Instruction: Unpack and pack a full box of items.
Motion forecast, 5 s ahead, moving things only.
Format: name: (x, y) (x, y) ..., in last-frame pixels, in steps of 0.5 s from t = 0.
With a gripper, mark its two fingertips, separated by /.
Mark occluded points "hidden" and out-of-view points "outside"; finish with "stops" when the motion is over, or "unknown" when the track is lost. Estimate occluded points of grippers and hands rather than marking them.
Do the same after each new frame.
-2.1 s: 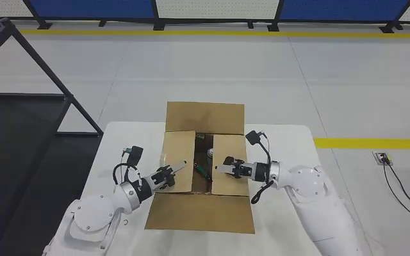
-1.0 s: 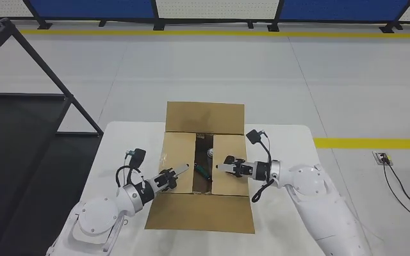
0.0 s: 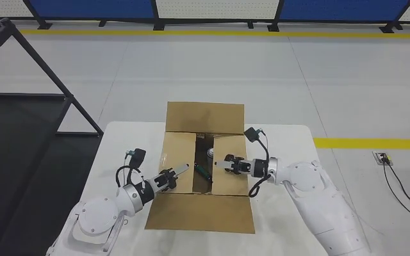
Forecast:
robot's left gripper: (171, 179)/(188, 164) (171, 179)/(188, 164) (172, 176)/(186, 162) (161, 172)/(165, 160) (129, 193)/(115, 182) (132, 193)/(119, 182) (120, 212)/(103, 195) (121, 218)/(106, 200) (134, 226)/(127, 207) stops
robot's right gripper: (216, 164)/(226, 162) (223, 165)/(227, 158) (224, 166)/(228, 159) (229, 164)/(231, 158) (238, 151)/(236, 150) (240, 148)/(238, 147) (256, 110)/(257, 119) (256, 110)/(257, 120) (247, 109)/(250, 120) (236, 114)/(241, 123) (240, 118)/(242, 126)

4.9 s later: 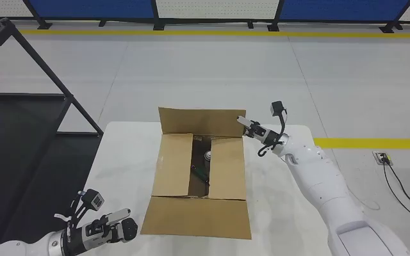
robot's left gripper: (136, 227)/(127, 210) (137, 225)/(127, 207) (143, 223)/(131, 205) (147, 199)/(122, 180) (148, 196)/(123, 176) (150, 175)/(126, 151) (151, 172)/(127, 147) (153, 162)/(131, 135) (158, 161)/(140, 133) (161, 160)/(143, 132) (155, 153)/(129, 127)
robot's right gripper: (239, 118)/(241, 126) (243, 123)/(242, 127) (240, 124)/(240, 126) (234, 130)/(235, 130) (233, 134)/(234, 131) (235, 140)/(233, 138) (235, 140)/(233, 140) (232, 145)/(231, 145) (240, 146)/(233, 150) (243, 147)/(234, 157) (241, 149)/(233, 161)

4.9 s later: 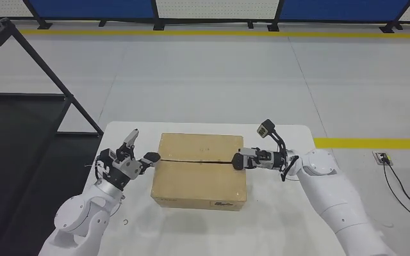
robot's left gripper: (157, 156)/(134, 129) (134, 144)/(91, 122) (118, 140)/(65, 121) (118, 140)/(65, 121) (120, 161)/(83, 141) (131, 177)/(109, 156) (133, 177)/(110, 156) (141, 180)/(123, 159) (143, 172)/(124, 151) (145, 164)/(123, 145) (138, 159)/(112, 144)

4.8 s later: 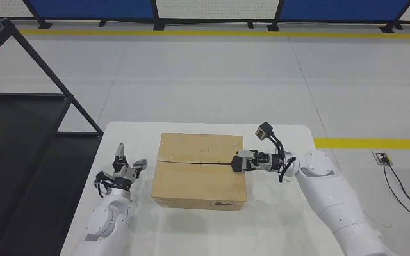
clear tape strip: (145, 164) (140, 162) (135, 159) (132, 157) (135, 155) (139, 152) (147, 150) (157, 148) (165, 148) (171, 150) (178, 152)
robot's left gripper: (143, 162)/(119, 144) (131, 156)/(101, 144) (122, 152)/(87, 142) (117, 147)/(78, 139) (118, 141)/(77, 135) (129, 136)/(90, 129) (145, 134)/(112, 125) (161, 132)/(134, 122) (171, 134)/(148, 123) (180, 137)/(161, 124) (191, 138)/(177, 125)

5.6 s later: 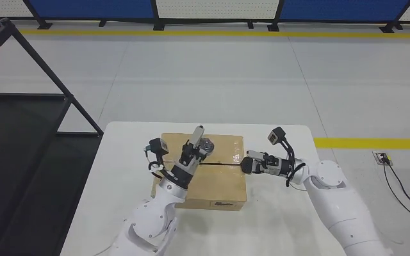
clear tape strip: (186, 154) (193, 157) (197, 161) (199, 164) (200, 167) (200, 168) stops
robot's left gripper: (206, 141)/(199, 127) (215, 144)/(212, 130) (222, 146)/(221, 132) (229, 146)/(230, 133) (231, 145)/(232, 132) (200, 146)/(189, 136) (147, 168)/(119, 156) (130, 171)/(98, 158) (128, 170)/(94, 158) stops
robot's right gripper: (249, 152)/(242, 165) (249, 153)/(242, 166) (249, 153)/(242, 166) (250, 154)/(242, 167) (250, 154)/(242, 167) (249, 154)/(242, 166) (250, 156)/(242, 165) (256, 153)/(248, 161) (256, 152)/(251, 153) (238, 179)/(255, 161) (238, 179)/(256, 161)

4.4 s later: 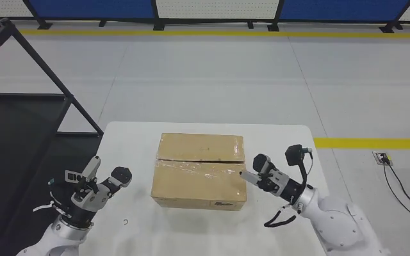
robot's right gripper: (240, 175)/(256, 159) (238, 179)/(255, 162) (221, 195)/(254, 167) (219, 183)/(242, 169) (219, 180)/(238, 169) (219, 178)/(236, 169) (223, 175)/(233, 170) (227, 173)/(234, 170) (233, 173)/(234, 173) (230, 172)/(230, 172) (222, 167)/(222, 166)

